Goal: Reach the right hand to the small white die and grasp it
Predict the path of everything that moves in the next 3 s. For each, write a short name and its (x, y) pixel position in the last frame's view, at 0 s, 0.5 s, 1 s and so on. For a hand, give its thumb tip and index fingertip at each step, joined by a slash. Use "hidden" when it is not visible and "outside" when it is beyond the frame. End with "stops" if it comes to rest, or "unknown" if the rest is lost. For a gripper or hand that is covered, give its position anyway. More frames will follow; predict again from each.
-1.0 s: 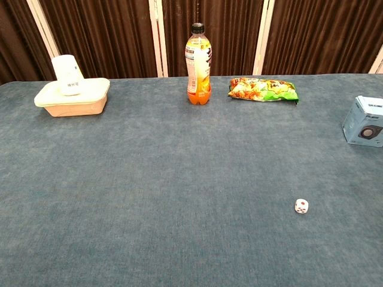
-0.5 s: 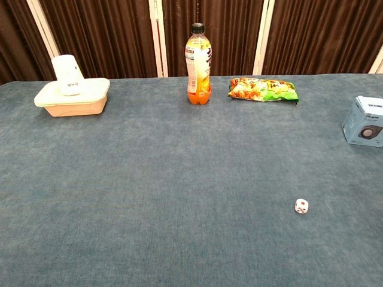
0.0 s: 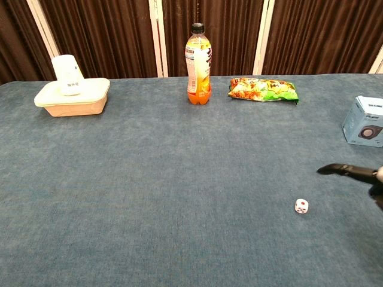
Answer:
small white die: (302, 206) (302, 206) (302, 206) (302, 206) (305, 204) (312, 208) (315, 210)
black and white robot hand: (371, 191)/(317, 172) (358, 209)/(308, 193) (357, 213)/(309, 199) (344, 213)/(298, 203) (348, 209)/(302, 197) (365, 225)/(316, 215) (379, 192)/(328, 180)

